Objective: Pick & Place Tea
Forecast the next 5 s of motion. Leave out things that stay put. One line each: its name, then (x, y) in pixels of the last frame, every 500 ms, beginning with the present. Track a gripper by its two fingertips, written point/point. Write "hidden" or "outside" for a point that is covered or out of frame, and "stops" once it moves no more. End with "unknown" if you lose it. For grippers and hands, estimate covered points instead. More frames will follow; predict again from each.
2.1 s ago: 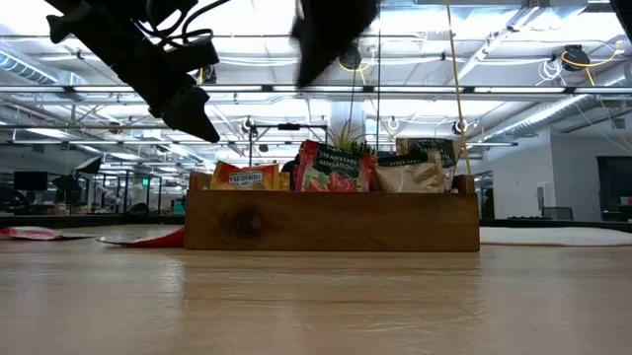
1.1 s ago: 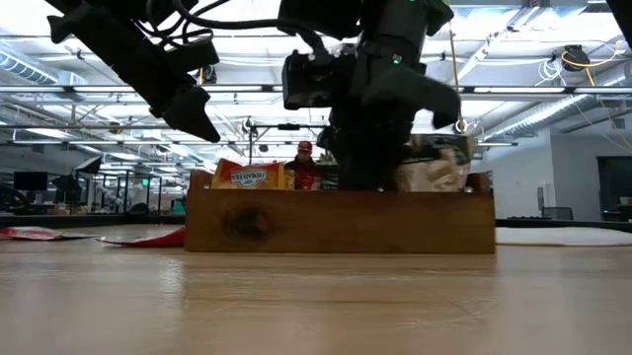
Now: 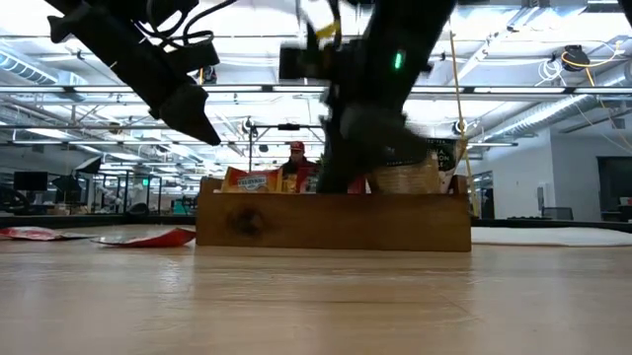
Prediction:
red strawberry tea packet: hidden hidden hidden hidden hidden (203, 229) (184, 226) (179, 233) (182, 233) (164, 233) (154, 233)
robot's left gripper: (221, 140)/(223, 142) (242, 177)/(244, 178) (265, 246)/(264, 246) (192, 240)/(192, 240) (167, 205)/(164, 206) (214, 210)/(215, 213) (186, 234)/(186, 234) (145, 229)/(145, 230) (205, 231)/(205, 231) (147, 243)/(147, 243) (184, 198)/(184, 198)
robot's right gripper: (323, 201)/(323, 201) (308, 41)/(308, 41) (328, 64)/(328, 64) (335, 68)/(335, 68) (343, 91)/(343, 91) (339, 97)/(339, 97) stops

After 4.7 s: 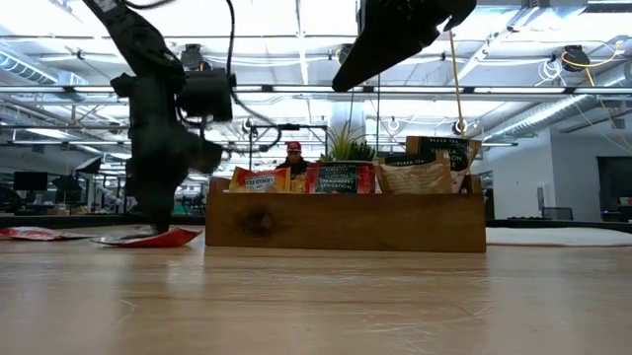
red strawberry tea packet: (151, 234) (154, 233) (149, 234) (144, 235) (146, 235) (151, 235) (157, 234) (163, 234) (178, 212) (230, 135) (247, 118)
robot's left gripper: (167, 232)/(167, 232) (154, 205)/(154, 204) (151, 232)/(149, 224) (137, 247)/(132, 244) (116, 236)/(107, 225) (132, 233)/(118, 233) (171, 222)/(160, 227) (166, 252)/(150, 258) (160, 246)/(159, 247) (236, 128)/(236, 129) (252, 114)/(251, 115)
robot's right gripper: (332, 91)/(332, 91) (337, 95)/(337, 95) (339, 97)/(339, 97) (340, 98)/(340, 98) (340, 98)/(340, 98) (340, 98)/(340, 98) (339, 100)/(339, 100) (339, 100)/(339, 100) (339, 101)/(339, 101) (281, 105)/(281, 106) (267, 82)/(272, 101)

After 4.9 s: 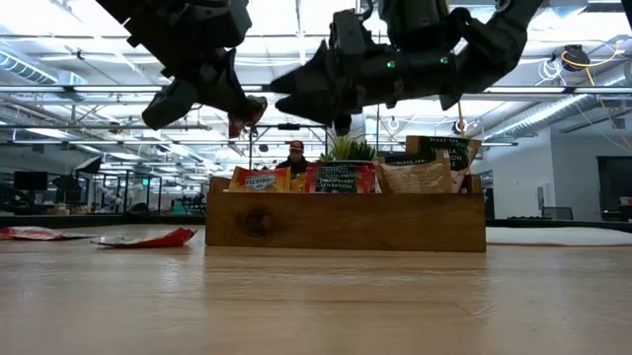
red strawberry tea packet: (247, 117) (248, 119) (245, 106) (245, 102) (245, 108) (251, 103) (258, 98) (251, 111) (252, 109) (255, 111) (259, 114)
robot's left gripper: (251, 113)/(251, 114) (257, 115)/(256, 116) (249, 99)/(249, 100) (248, 93)/(248, 94) (250, 103)/(250, 103) (250, 105)/(249, 108) (240, 125)/(239, 128) (251, 109)/(250, 112) (252, 106)/(250, 110) (259, 101)/(257, 105) (261, 100)/(259, 103)
robot's right gripper: (269, 88)/(274, 105) (247, 96)/(254, 113) (248, 102)/(255, 118) (248, 103)/(255, 118) (245, 86)/(250, 103) (245, 90)/(245, 90) (278, 50)/(278, 50) (297, 64)/(298, 65) (260, 80)/(267, 104) (261, 87)/(266, 100) (264, 94)/(264, 94)

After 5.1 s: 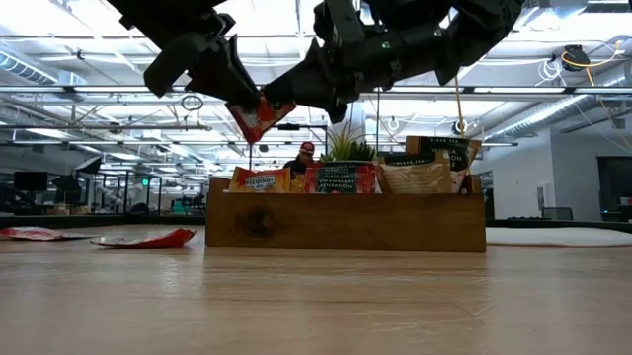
wooden tea box: (346, 220) (346, 220) (346, 220) (346, 220) (346, 220) (339, 219) (336, 219) (341, 219) (342, 219) (339, 219) (332, 219)
red strawberry tea packet: (260, 114) (286, 100) (330, 135) (346, 175) (345, 190) (325, 170) (328, 179) (336, 162) (334, 179) (329, 195) (322, 191)
robot's left gripper: (263, 99)/(262, 104) (258, 55)/(254, 64) (221, 32)/(216, 20) (222, 52)/(219, 41) (221, 56)/(218, 45) stops
robot's right gripper: (264, 94)/(264, 94) (273, 82)/(273, 82) (321, 94)/(321, 94) (332, 141)/(332, 141) (326, 182)/(326, 182) (318, 145)/(319, 145) (329, 156)/(329, 156) (347, 146)/(347, 146) (347, 167)/(347, 167) (353, 187)/(353, 187) (341, 168)/(341, 168)

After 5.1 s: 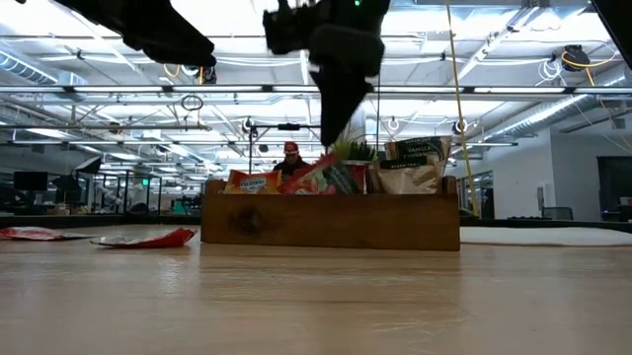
wooden tea box: (331, 219) (331, 219) (334, 219) (344, 219) stops
red strawberry tea packet: (331, 202) (331, 202) (331, 202) hidden hidden (344, 202) stops
red strawberry tea packet: (320, 189) (320, 193) (323, 199) (332, 199) (336, 193) stops
robot's left gripper: (219, 61)/(216, 49) (219, 62)/(215, 49) (219, 63)/(216, 50) (219, 62)/(216, 48) (219, 62)/(217, 47) (219, 62)/(217, 47) (200, 98)/(197, 86) (61, 196)/(64, 195) (22, 234)/(3, 250) (29, 247)/outside (36, 250)/(35, 250)
robot's right gripper: (333, 153)/(333, 153) (310, 159)/(310, 159) (316, 206)/(316, 206) (347, 242)/(347, 242) (339, 220)/(339, 220) (329, 173)/(329, 173) (275, 114)/(275, 114) (276, 151)/(276, 151) (274, 160)/(274, 160) (275, 152)/(275, 152) (284, 163)/(284, 163)

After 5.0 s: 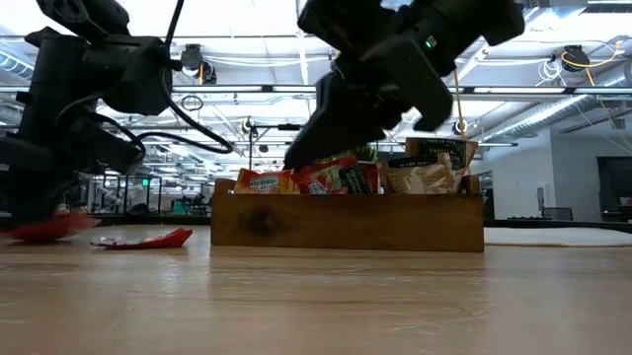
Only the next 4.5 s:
red strawberry tea packet: (48, 228) (52, 234) (59, 237) (84, 230) (154, 143) (190, 112) (203, 114) (210, 114) (218, 111) (227, 107)
robot's left gripper: (36, 250)/(35, 250) (82, 202)/(77, 194) (13, 266)/(1, 282) (56, 266)/(55, 266) (149, 150)/(148, 151) (202, 95)/(201, 95) (204, 112)/(204, 113) (219, 113)/(218, 114) (221, 108)/(220, 108) (239, 102)/(239, 102)
robot's right gripper: (284, 163)/(284, 163) (283, 163)/(283, 163) (283, 163)/(283, 163) (283, 163)/(283, 163) (263, 147)/(263, 147) (236, 114)/(236, 114) (230, 96)/(233, 102) (234, 91)/(231, 101) (250, 89)/(240, 105) (244, 94)/(239, 111)

